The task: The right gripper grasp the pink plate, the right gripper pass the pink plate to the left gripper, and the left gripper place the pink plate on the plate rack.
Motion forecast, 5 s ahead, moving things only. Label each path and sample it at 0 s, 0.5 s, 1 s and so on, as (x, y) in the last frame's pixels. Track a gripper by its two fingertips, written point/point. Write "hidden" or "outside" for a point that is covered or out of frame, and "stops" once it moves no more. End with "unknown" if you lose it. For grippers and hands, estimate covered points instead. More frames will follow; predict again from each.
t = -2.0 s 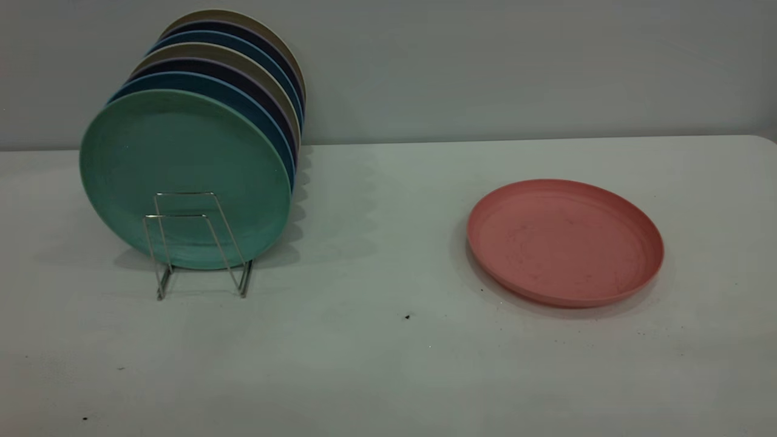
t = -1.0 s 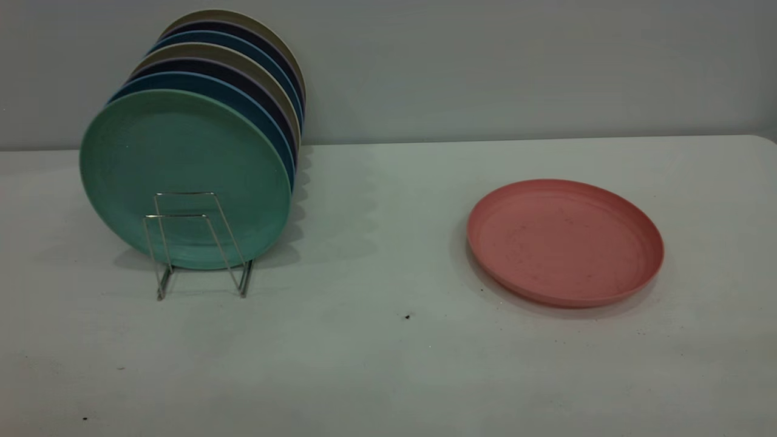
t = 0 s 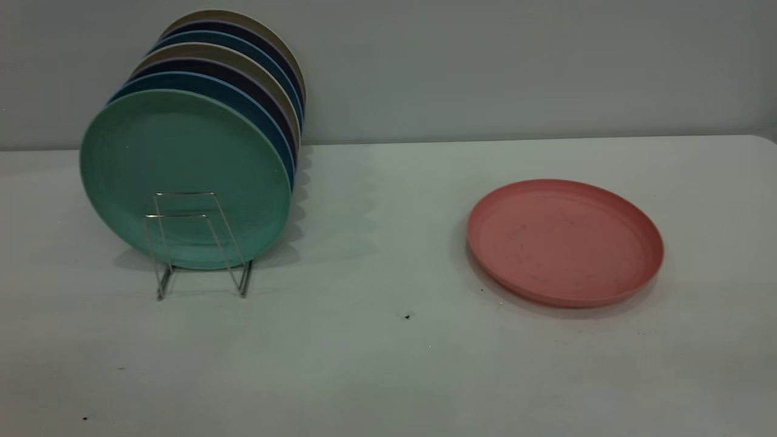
pink plate: (565, 243) (565, 243) (565, 243) (565, 243) (565, 243) (518, 225) (500, 197) (486, 174) (479, 177) (460, 169) (344, 126)
robot's left gripper: outside outside (191, 63)/(225, 49) (375, 141)/(409, 138) (387, 146)/(423, 144) (388, 138)/(425, 134) (388, 140)/(427, 133) (380, 96)/(419, 90) (400, 145)/(436, 135) (416, 140)/(422, 138) (312, 68)/(317, 69)
robot's right gripper: outside outside (693, 150)/(743, 160) (672, 199)/(706, 220) (641, 238)/(669, 260) (597, 236)/(598, 236) (560, 169)/(561, 170) (565, 172)/(565, 173) (551, 175)/(551, 175) (542, 147)/(548, 155) outside

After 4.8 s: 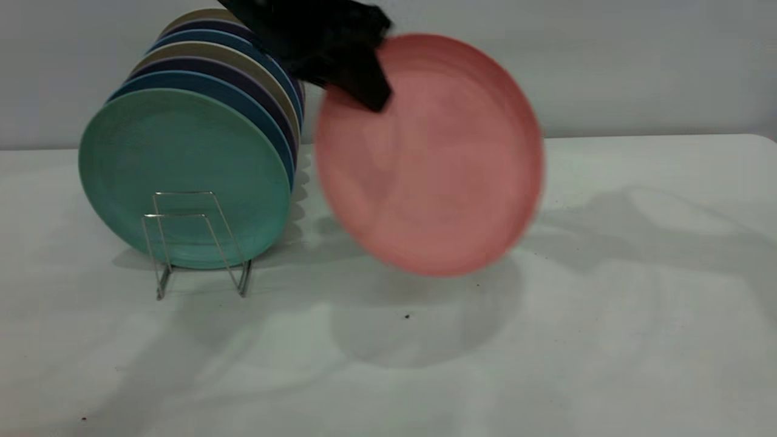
pink plate: (430, 155) (170, 67) (153, 75) (135, 83) (132, 91) (153, 120) (157, 131) (166, 178) (170, 203) stops
robot's left gripper: (379, 101)/(385, 101) outside outside outside (147, 10)/(144, 17) (166, 46)/(163, 53) (164, 52)/(162, 59) (157, 51)/(151, 83) outside outside outside

